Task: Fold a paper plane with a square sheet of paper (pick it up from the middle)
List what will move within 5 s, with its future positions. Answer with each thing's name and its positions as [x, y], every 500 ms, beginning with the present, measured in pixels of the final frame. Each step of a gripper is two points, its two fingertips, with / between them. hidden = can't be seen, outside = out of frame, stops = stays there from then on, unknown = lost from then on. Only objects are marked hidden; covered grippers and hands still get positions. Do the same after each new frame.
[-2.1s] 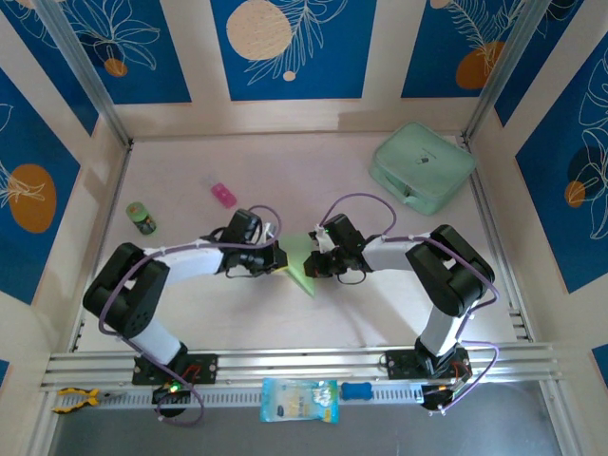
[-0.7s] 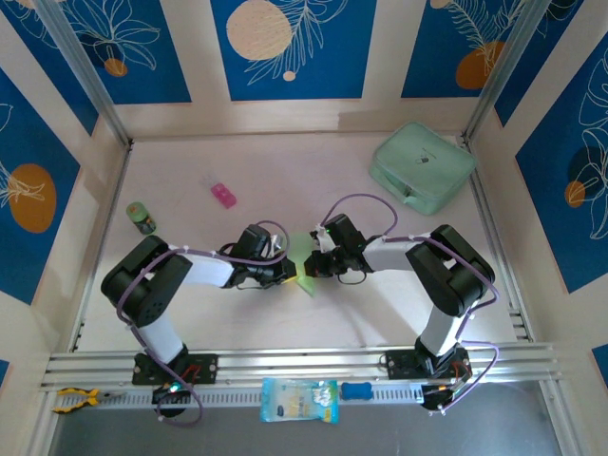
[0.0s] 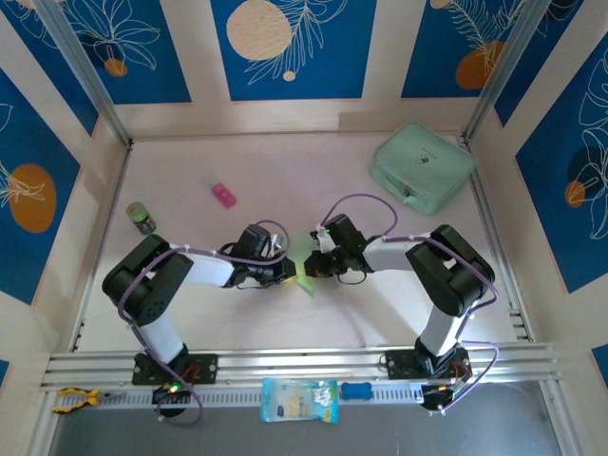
robot's right gripper: [307, 270]/[307, 270] [306, 261]/[314, 261] [301, 282]/[301, 282] [300, 285]/[301, 285] [307, 289]/[307, 289] [313, 291]/[314, 291] [303, 289]/[304, 289] [315, 299]/[316, 299] [304, 278]/[305, 278] [307, 287]/[308, 287] [307, 287]/[307, 287]

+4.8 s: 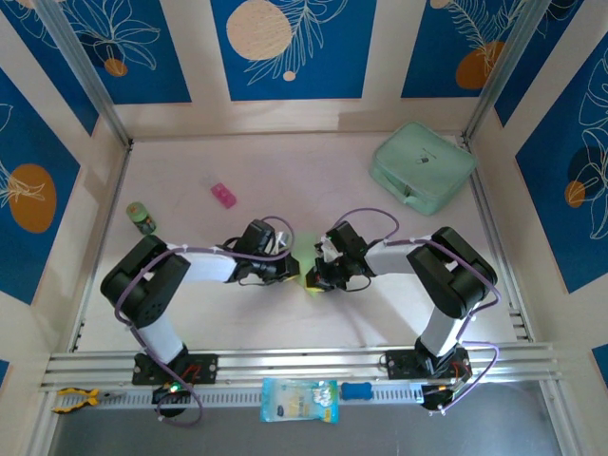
robot's left gripper: [300, 273]/[301, 273] [299, 274]/[299, 274] [289, 264]/[289, 264] [279, 259]/[279, 259] [285, 256]/[286, 256] [294, 263]/[294, 263] stops
robot's right gripper: [307, 287]/[307, 287] [307, 288]/[308, 288] [307, 287]/[307, 287] [307, 287]/[307, 287] [307, 287]/[307, 287] [308, 287]/[308, 287] [296, 273]/[297, 273] [302, 284]/[303, 284] [318, 297]/[319, 297] [302, 281]/[303, 281] [318, 301]/[320, 302]

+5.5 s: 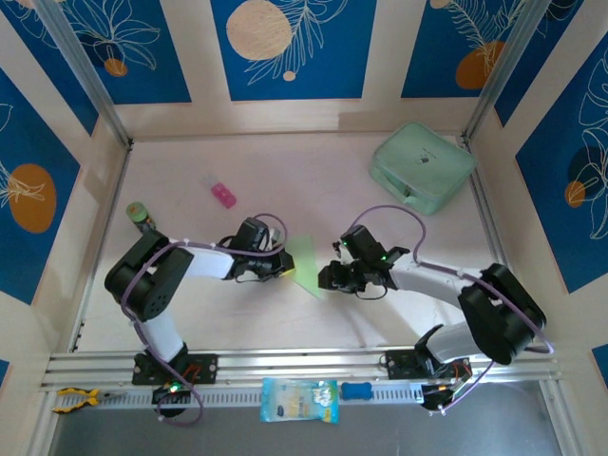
robot's left gripper: [295, 268]/[295, 268] [292, 272]/[292, 272] [284, 267]/[288, 265] [273, 263]/[279, 260] [276, 266]/[282, 261] [272, 266]/[284, 257] [273, 266]/[284, 257] [272, 266]/[284, 257] [275, 261]/[287, 252] [283, 255]/[287, 252] [278, 249]/[278, 249]
robot's right gripper: [321, 284]/[330, 286] [323, 269]/[340, 272] [314, 279]/[327, 281] [309, 269]/[317, 271] [312, 268]/[315, 269] [313, 263]/[314, 263] [311, 267]/[318, 269] [312, 267]/[313, 267] [314, 263]/[314, 264] [316, 264]/[316, 264] [314, 261]/[327, 261]

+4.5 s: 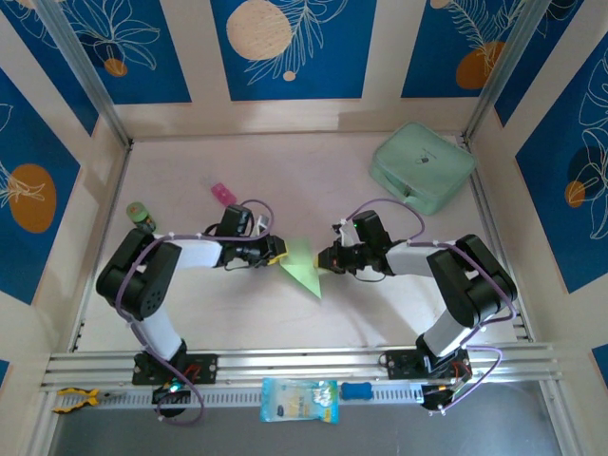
robot's left gripper: [283, 255]/[287, 252] [278, 249]/[278, 249] [285, 252]/[286, 251] [289, 250]/[291, 249] [289, 250]/[291, 248] [289, 250]/[291, 249] [290, 249]/[291, 249] [290, 250]/[290, 249] [290, 250]/[290, 249] [283, 254]/[293, 248] [271, 251]/[284, 241]
robot's right gripper: [316, 264]/[316, 264] [314, 261]/[327, 261] [311, 281]/[324, 272] [304, 292]/[313, 281] [308, 284]/[313, 278] [310, 282]/[314, 279] [311, 281]/[314, 279] [311, 281]/[313, 280] [311, 281]/[313, 279] [310, 281]/[310, 281] [307, 281]/[307, 281]

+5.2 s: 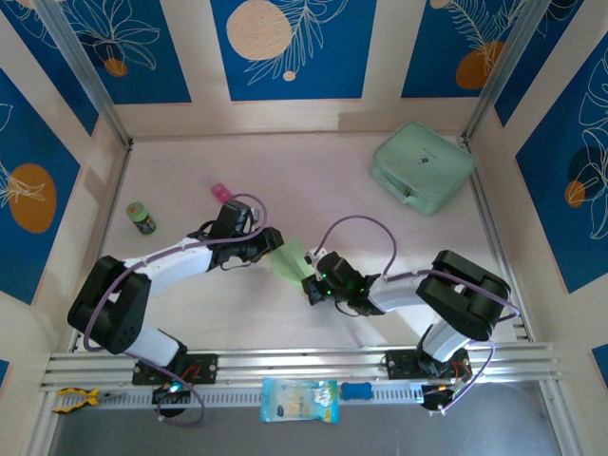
robot's left gripper: [272, 249]/[282, 242] [280, 250]/[281, 249] [292, 258]/[292, 258] [294, 260]/[294, 260] [294, 260]/[295, 259] stops

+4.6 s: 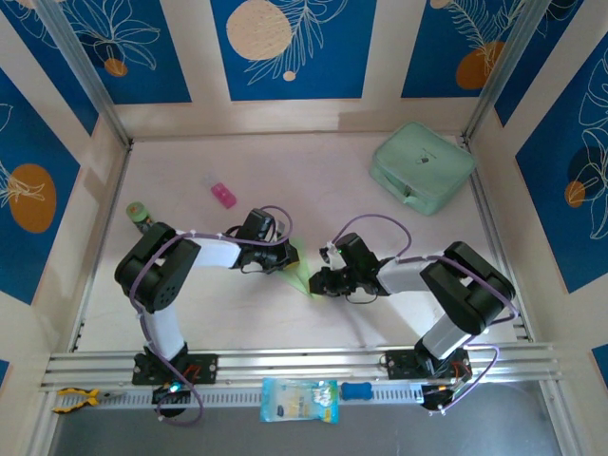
robot's right gripper: [309, 289]/[312, 289] [311, 290]/[313, 290] [313, 292]/[315, 293] [314, 294]/[316, 294] [316, 295]/[317, 295] [316, 296]/[318, 296] [318, 298]/[319, 298] [319, 292]/[321, 292] [297, 279]/[298, 279] [307, 286]/[307, 286] [313, 292]/[314, 292]

